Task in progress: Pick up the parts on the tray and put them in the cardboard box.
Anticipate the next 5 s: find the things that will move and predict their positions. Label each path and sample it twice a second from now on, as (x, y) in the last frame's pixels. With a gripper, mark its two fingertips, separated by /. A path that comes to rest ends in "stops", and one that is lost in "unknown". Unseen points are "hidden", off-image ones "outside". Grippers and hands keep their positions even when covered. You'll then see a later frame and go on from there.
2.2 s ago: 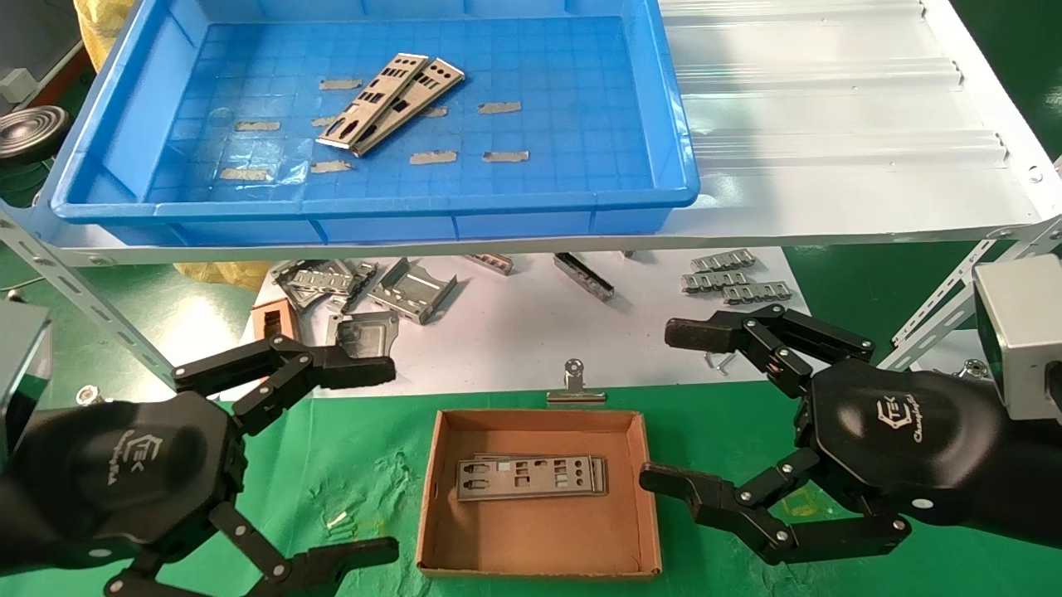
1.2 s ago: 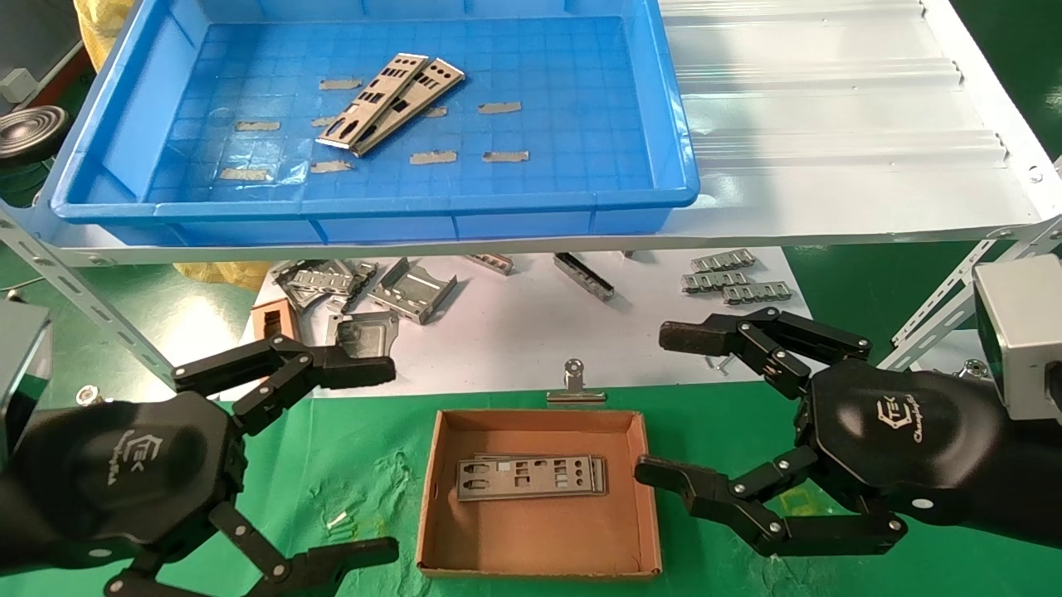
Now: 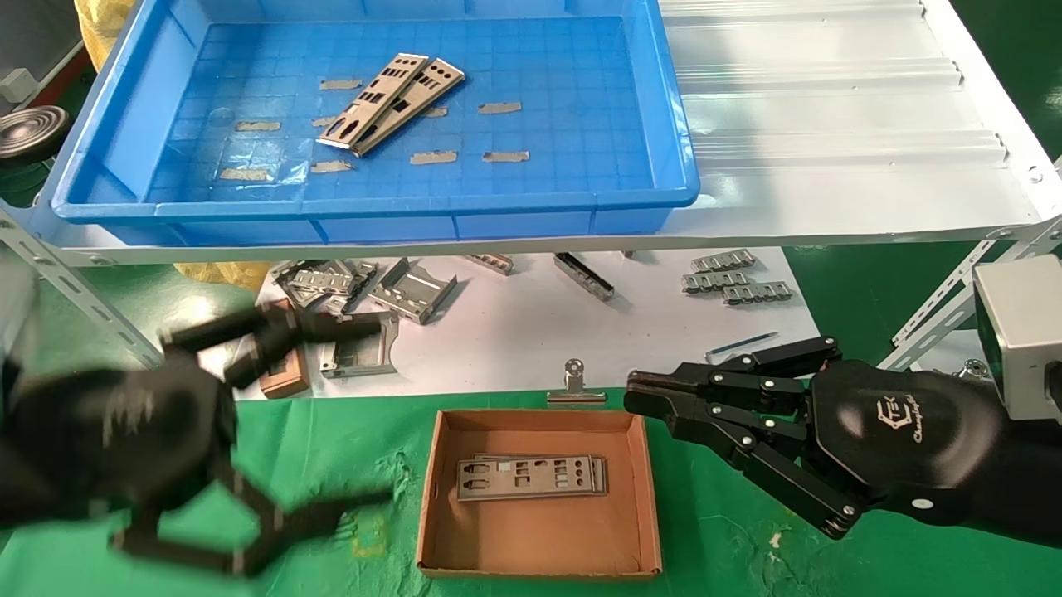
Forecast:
metal I/O shield plate: (373, 100) (373, 100) (373, 100) (373, 100) (375, 100) (380, 101) (393, 106) (447, 137) (501, 168) (519, 391) (529, 479)
left gripper: (382, 323)/(392, 496) (357, 35)/(415, 101) (335, 41)/(407, 70) (344, 62)/(412, 86) (350, 72)/(415, 95) (361, 76)/(414, 94) (383, 85)/(420, 101) (431, 114)/(460, 147) (480, 143)/(501, 194) (514, 363)/(524, 417) (535, 448)/(540, 506)
right gripper: (627, 383)/(624, 400) (627, 385)/(626, 396) (627, 385)/(626, 396) (630, 376)/(622, 407) (638, 357)/(623, 433) (656, 339)/(633, 464) (665, 333)/(640, 476) stops

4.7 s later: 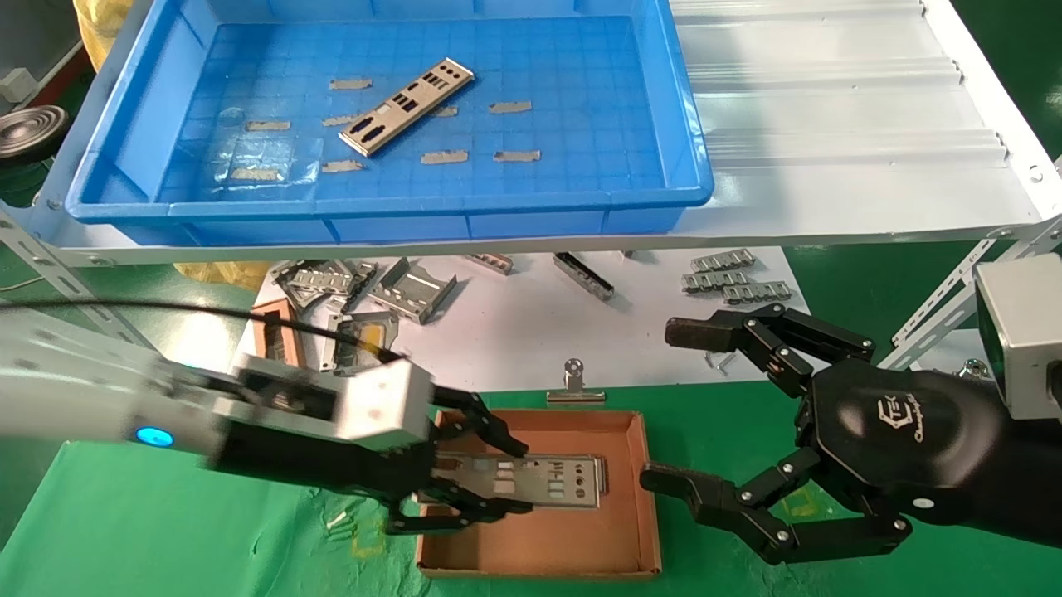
left gripper: (528, 451)/(533, 506) (540, 446)/(545, 507) (552, 441)/(557, 507) (547, 438)/(556, 521) (538, 436)/(551, 539) (514, 411)/(533, 521) (476, 389)/(491, 517) (437, 368)/(450, 513) (412, 367)/(420, 532) (392, 371)/(395, 555) (394, 371)/(396, 552)

